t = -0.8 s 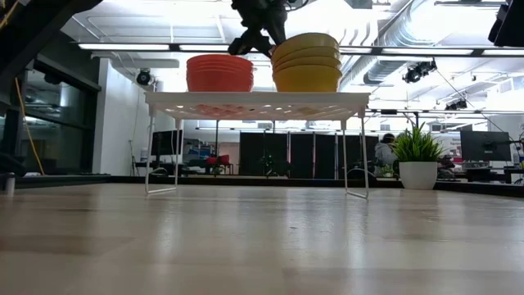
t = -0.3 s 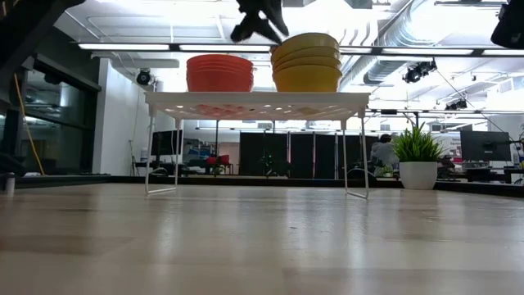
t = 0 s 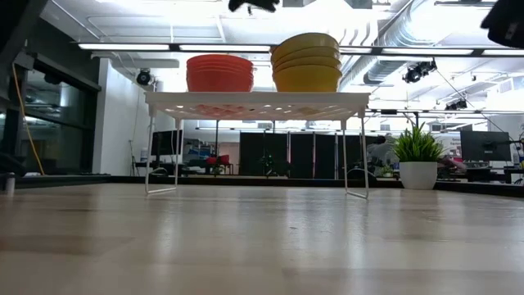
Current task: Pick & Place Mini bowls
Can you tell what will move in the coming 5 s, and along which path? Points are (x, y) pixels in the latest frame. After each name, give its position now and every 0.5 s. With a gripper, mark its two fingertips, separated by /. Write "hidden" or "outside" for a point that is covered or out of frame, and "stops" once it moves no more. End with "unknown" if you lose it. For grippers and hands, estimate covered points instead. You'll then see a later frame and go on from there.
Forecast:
robot's left gripper: (272, 7)/(275, 1) outside outside outside outside outside (131, 25)/(123, 18) (136, 56)/(128, 50) (135, 71)/(128, 65) stops
robot's right gripper: (487, 30)/(487, 30) (471, 20)/(471, 20) (455, 26)/(455, 26) (428, 27)/(428, 27) (432, 6)/(432, 6) outside (416, 17)/(416, 17) (401, 60)/(401, 60) stops

